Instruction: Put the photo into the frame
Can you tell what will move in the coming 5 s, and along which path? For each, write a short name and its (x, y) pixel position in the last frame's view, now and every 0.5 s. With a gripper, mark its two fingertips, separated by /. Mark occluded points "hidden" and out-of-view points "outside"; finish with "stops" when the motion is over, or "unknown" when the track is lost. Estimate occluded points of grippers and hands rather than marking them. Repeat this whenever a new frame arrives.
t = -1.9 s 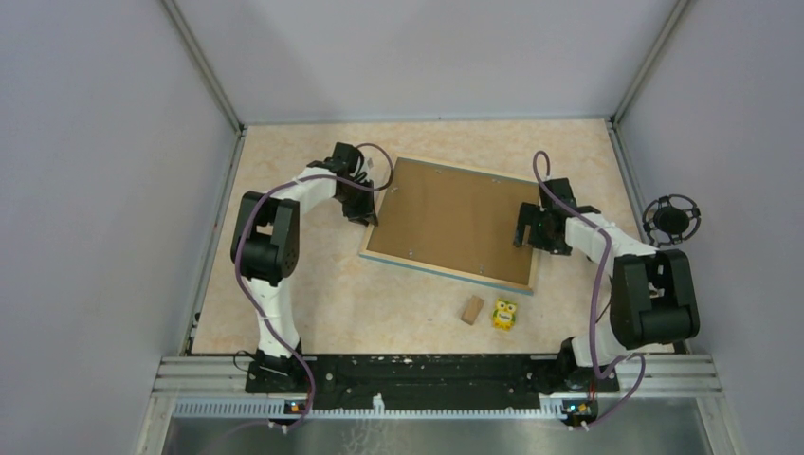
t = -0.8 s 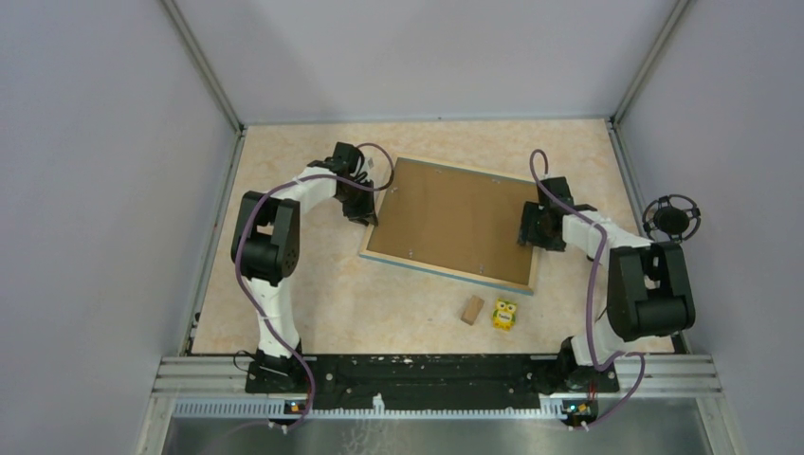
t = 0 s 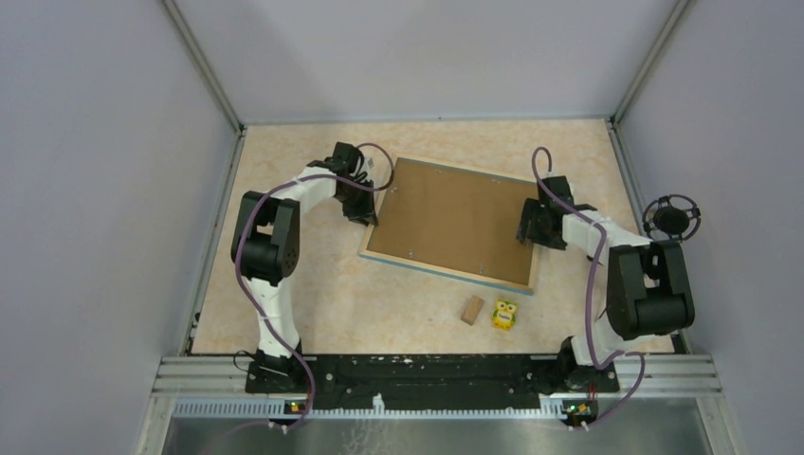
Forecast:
wooden picture frame: (457, 222) (457, 222) (457, 222) (457, 222) (457, 222) (457, 223) (457, 224) (454, 220) (433, 205) (410, 218) (387, 230)
robot's left gripper: (372, 224)/(376, 224) (372, 224)/(376, 224) (372, 224)/(376, 224) (372, 224)/(376, 224) (372, 224)/(377, 224) (373, 224)/(377, 224) (373, 224)/(377, 224) (372, 224)/(376, 224) (353, 236)/(357, 235) (347, 302)/(372, 296) (348, 214)/(380, 209)
robot's right gripper: (523, 238)/(548, 244) (528, 247)/(550, 252) (527, 243)/(546, 248) (532, 241)/(539, 244) (534, 242)/(539, 243) (534, 242)/(539, 244) (519, 236)/(549, 243) (506, 229)/(536, 236) (472, 190)/(502, 192) (412, 175)/(441, 175) (429, 200)/(464, 203)

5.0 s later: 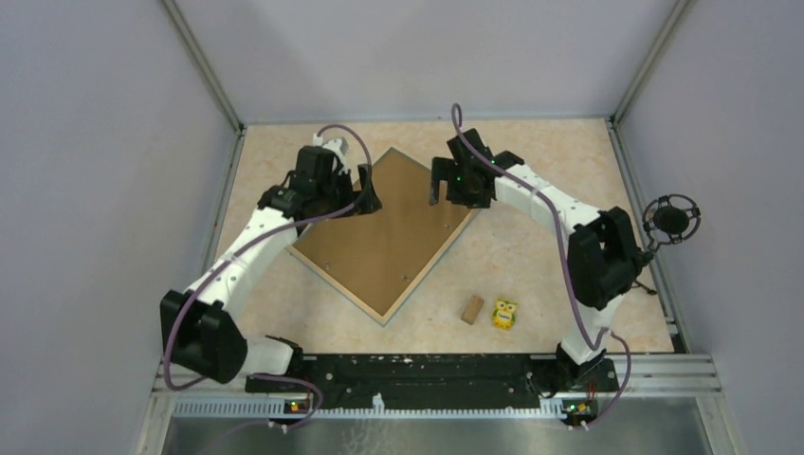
wooden picture frame: (386, 231) (386, 231) (386, 231) (394, 238) (398, 246) stops
robot's left gripper: (347, 210)/(379, 206) (332, 201)/(362, 192) (327, 201)/(358, 194) (325, 216)/(356, 210) (327, 234)/(350, 229) (334, 239)/(348, 235) stops
robot's right gripper: (431, 203)/(466, 206) (425, 239)/(456, 246) (433, 254)/(444, 257) (454, 246)/(455, 247) (455, 238)/(477, 238) (459, 209)/(483, 212) (458, 220)/(479, 227) (458, 216)/(481, 226) (455, 217)/(475, 226) (459, 220)/(470, 224) (455, 218)/(480, 225)

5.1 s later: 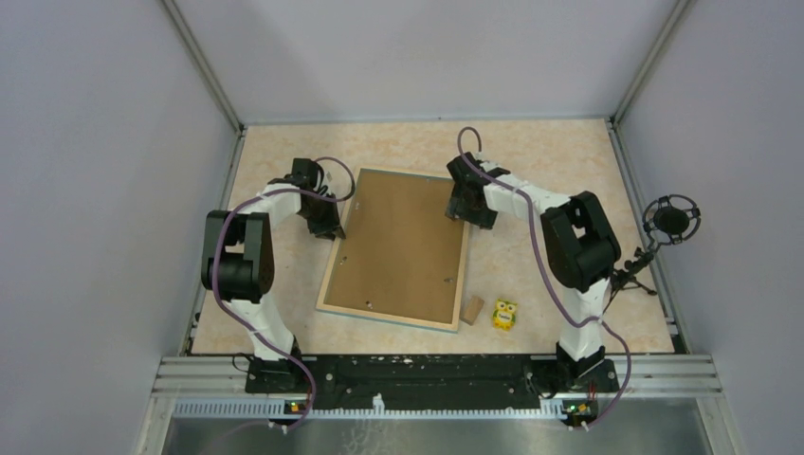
robot's right gripper: (457, 218)/(481, 225) (456, 214)/(479, 224) (457, 213)/(476, 223) (461, 216)/(471, 222) (463, 217)/(473, 220) (467, 215)/(473, 215) (464, 207)/(470, 206) stops

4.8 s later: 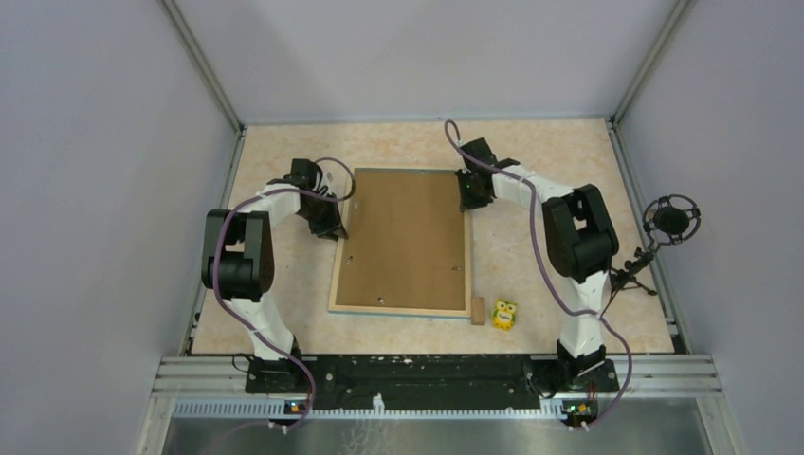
robot's right gripper: (465, 209)/(468, 209) (465, 209)/(468, 207) (457, 210)/(468, 206) (456, 232)/(490, 229) (455, 259)/(486, 263) (453, 264)/(481, 272) (453, 263)/(482, 272) (455, 263)/(474, 269) stops

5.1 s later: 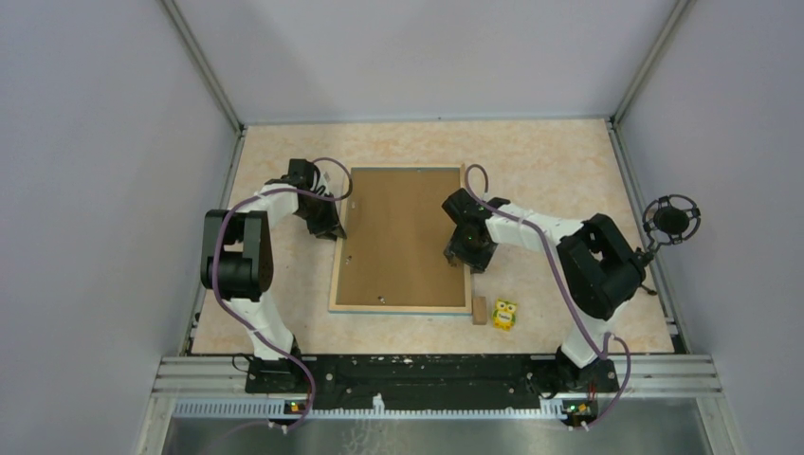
wooden picture frame: (403, 240) (403, 240) (402, 239) (398, 236) (396, 233) (396, 233) (396, 233) (395, 231) (393, 231) (384, 223) (376, 227)
robot's left gripper: (340, 238)/(344, 236) (340, 238)/(344, 236) (340, 238)/(344, 236) (337, 237)/(342, 236) (336, 237)/(340, 235) (335, 236)/(339, 235) (334, 236)/(338, 235) (334, 236)/(338, 234) (333, 236)/(339, 234) (326, 245)/(339, 240) (359, 289)/(383, 279)
robot's right gripper: (454, 262)/(471, 271) (461, 265)/(470, 269) (462, 265)/(469, 264) (459, 258)/(466, 255) (457, 255)/(464, 251) (453, 253)/(463, 249) (456, 252)/(462, 250) (456, 251)/(461, 249) (446, 254)/(461, 249) (431, 229)/(447, 225) (406, 196)/(433, 192)

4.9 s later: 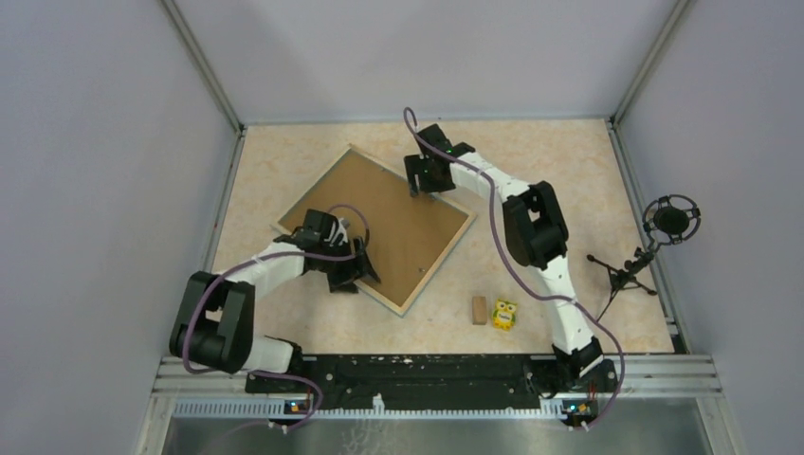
wooden picture frame: (376, 226) (376, 231) (376, 233) (376, 238) (382, 240) (387, 238) stops
robot's left gripper: (358, 288)/(379, 279) (355, 243)/(382, 239) (356, 215)/(385, 214) (339, 204)/(370, 200) (290, 243)/(318, 228) (298, 267)/(319, 256) (302, 264)/(313, 258) stops
robot's right gripper: (412, 195)/(435, 192) (430, 222)/(460, 222) (438, 247)/(453, 251) (453, 244)/(454, 244) (462, 217)/(466, 217) (459, 232)/(479, 231) (452, 245)/(472, 243) (453, 244)/(474, 243) (456, 236)/(474, 237) stops

